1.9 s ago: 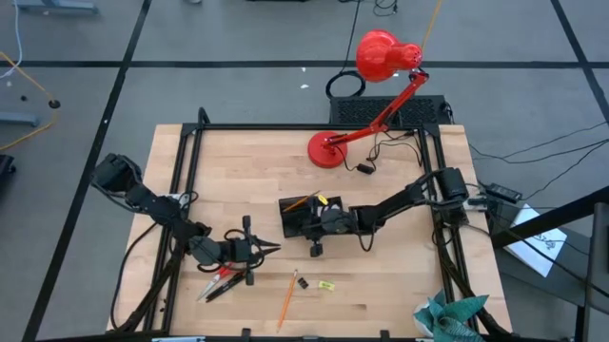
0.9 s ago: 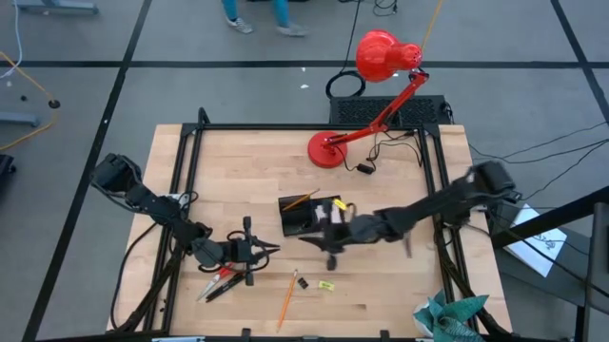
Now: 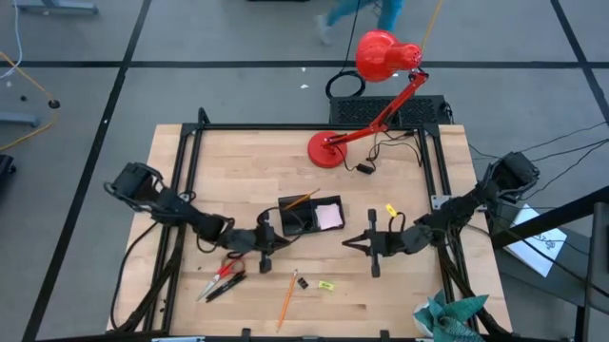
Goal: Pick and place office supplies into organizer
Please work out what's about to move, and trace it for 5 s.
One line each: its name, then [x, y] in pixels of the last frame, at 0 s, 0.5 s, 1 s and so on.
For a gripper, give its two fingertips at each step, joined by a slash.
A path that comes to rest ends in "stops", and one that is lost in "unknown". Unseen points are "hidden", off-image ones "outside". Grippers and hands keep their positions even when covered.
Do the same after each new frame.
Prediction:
robot's left gripper: [290, 242]/[290, 244] [288, 231]/[288, 233] [295, 251]/[295, 253] [298, 281]/[297, 284] [303, 279]/[301, 289] [302, 282]/[298, 292] [302, 279]/[298, 289] [306, 281]/[302, 290] [304, 282]/[301, 289] [303, 289]/[302, 290] [296, 247]/[296, 248]
robot's right gripper: [342, 243]/[342, 243] [341, 241]/[341, 241] [341, 241]/[341, 241] [341, 241]/[341, 241] [354, 242]/[354, 242] [373, 235]/[373, 235] stops

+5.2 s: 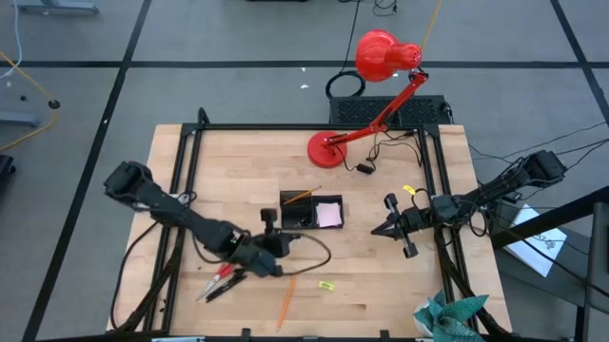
robot's left gripper: [296, 233]/[296, 234] [294, 225]/[294, 225] [294, 221]/[294, 222] [295, 223]/[295, 223] [295, 220]/[296, 226] [298, 224]/[298, 232] [291, 257]/[291, 258] [253, 222]/[253, 222] [257, 236]/[257, 236] [259, 232]/[259, 233] [260, 230]/[260, 233]

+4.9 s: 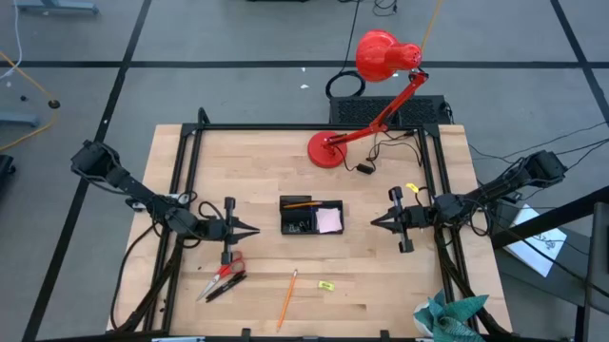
robot's left gripper: [260, 231]/[260, 233] [262, 222]/[263, 223] [264, 216]/[264, 218] stops
robot's right gripper: [372, 222]/[372, 222] [357, 228]/[357, 228] [333, 255]/[332, 250] [330, 293]/[327, 279] [325, 291]/[326, 273] [326, 294]/[327, 277] [330, 288]/[331, 272] [334, 278]/[335, 266] [336, 283]/[335, 272] [335, 283]/[335, 277] [328, 277]/[327, 274]

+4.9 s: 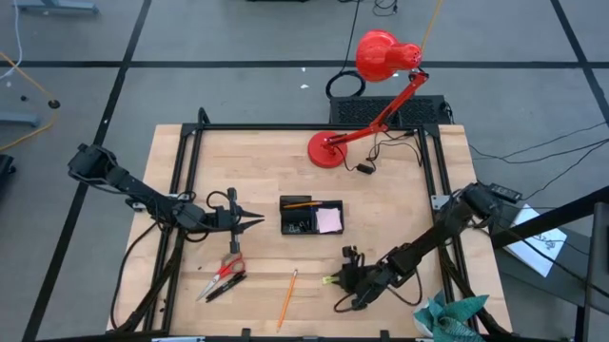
yellow-green eraser: [330, 279] [324, 264] [322, 260] [304, 239] [300, 230] [298, 225] stops
robot's right gripper: [330, 282]/[330, 279] [325, 266]/[325, 262] [324, 263]/[324, 259] [305, 242]/[305, 238] [299, 227]/[299, 224] [299, 226]/[299, 223] [299, 226]/[299, 221] [299, 226]/[299, 220] [301, 232]/[301, 230] [331, 220]/[331, 220] [351, 210]/[351, 210]

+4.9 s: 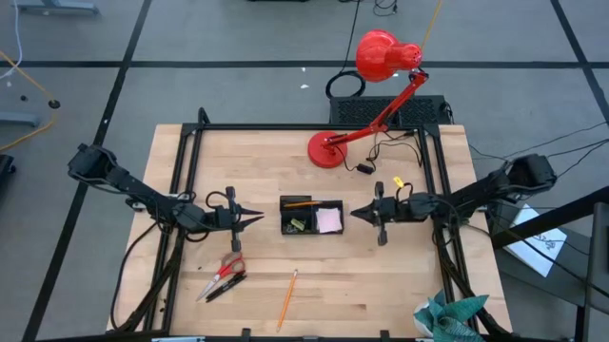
robot's left gripper: [264, 213]/[264, 217] [264, 214]/[264, 218] [264, 213]/[264, 216] [264, 215]/[264, 218] [267, 218]/[267, 221] [257, 248]/[258, 251] [245, 275]/[246, 278] [232, 294]/[234, 299] [241, 281]/[242, 294] [238, 283]/[238, 294] [235, 281]/[236, 292]
robot's right gripper: [349, 213]/[349, 213] [362, 201]/[362, 201] [367, 203]/[367, 203] [368, 204]/[368, 204] stops

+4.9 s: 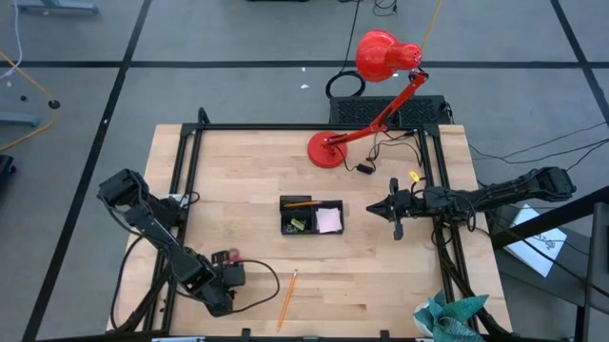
black marker: hidden hidden hidden hidden hidden hidden [256, 275] [276, 247] [287, 209] [290, 197] [293, 197]
robot's left gripper: [236, 281]/[236, 293] [235, 288]/[235, 300] [233, 274]/[234, 286] [237, 284]/[238, 296] [239, 283]/[240, 294] [248, 289]/[248, 291] [269, 270]/[269, 273] [288, 241]/[288, 243] [297, 216]/[297, 218] [302, 195]/[302, 197] [308, 199]/[308, 202]

